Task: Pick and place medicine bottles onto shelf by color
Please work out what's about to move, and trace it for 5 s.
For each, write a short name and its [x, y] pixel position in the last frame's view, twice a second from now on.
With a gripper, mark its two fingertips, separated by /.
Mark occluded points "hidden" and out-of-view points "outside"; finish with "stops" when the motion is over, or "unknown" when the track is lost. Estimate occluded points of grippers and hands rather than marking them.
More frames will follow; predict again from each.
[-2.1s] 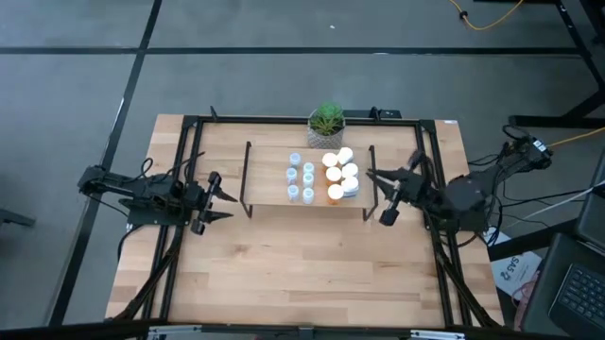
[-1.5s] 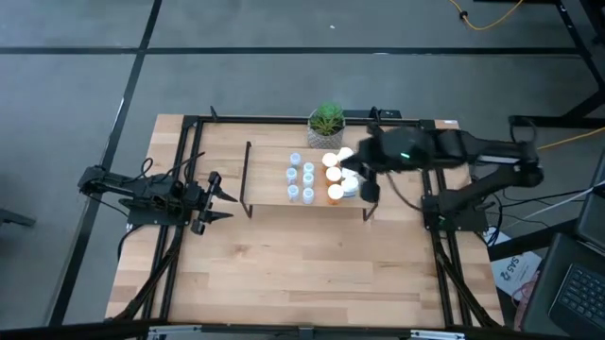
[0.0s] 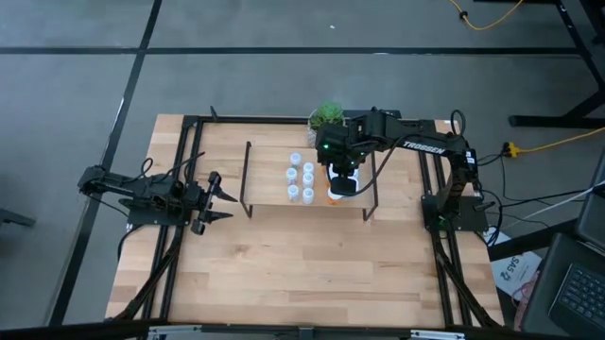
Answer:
robot's right gripper: [335, 172]/[335, 171] [334, 173]/[334, 173] [335, 174]/[335, 174] [334, 174]/[334, 174] [329, 175]/[329, 175] [336, 185]/[336, 185] [336, 195]/[336, 195] [333, 194]/[333, 194] [337, 194]/[337, 194] [334, 192]/[334, 192] [328, 191]/[328, 191]

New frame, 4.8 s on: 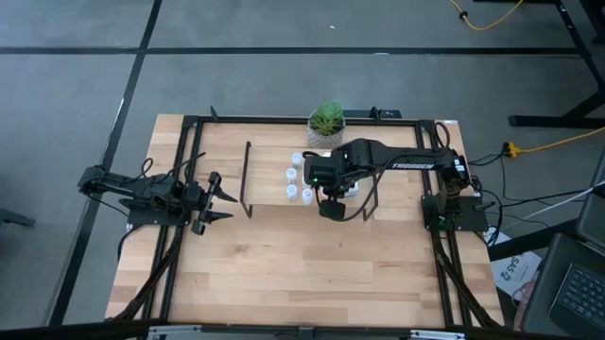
robot's right gripper: [328, 191]/[328, 191] [329, 186]/[329, 186] [316, 177]/[316, 177] [306, 143]/[306, 143] [289, 125]/[289, 125] [304, 146]/[304, 146] [303, 150]/[303, 150] [299, 153]/[299, 153] [301, 154]/[301, 154] [303, 149]/[303, 149] [304, 160]/[304, 160]

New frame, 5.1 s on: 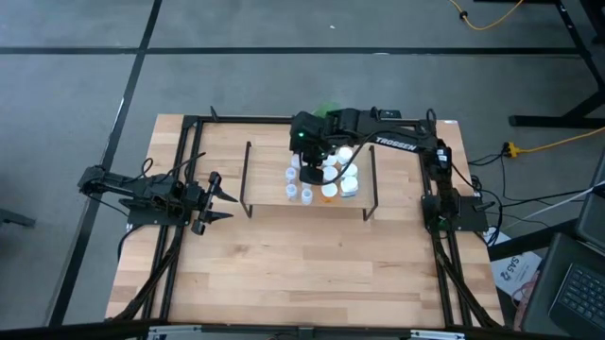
robot's right gripper: [304, 160]/[304, 160] [303, 160]/[303, 160] [299, 161]/[299, 161] [300, 164]/[300, 164] [301, 163]/[301, 163] [305, 156]/[305, 156] [303, 157]/[303, 157] [300, 161]/[300, 161] [299, 152]/[299, 152] [316, 177]/[316, 177] [324, 197]/[324, 197]

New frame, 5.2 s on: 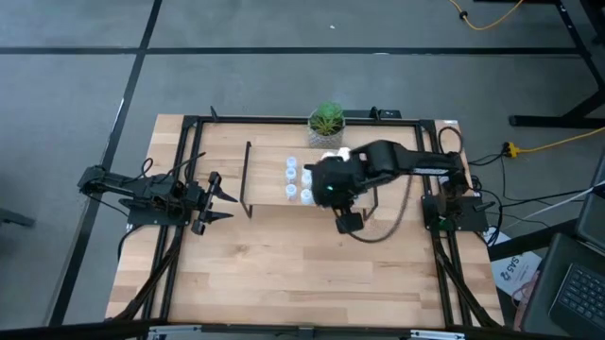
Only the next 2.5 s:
robot's right gripper: [326, 203]/[326, 203] [339, 228]/[339, 227] [340, 234]/[340, 233] [382, 236]/[382, 235] [383, 223]/[383, 223] [381, 224]/[380, 223]

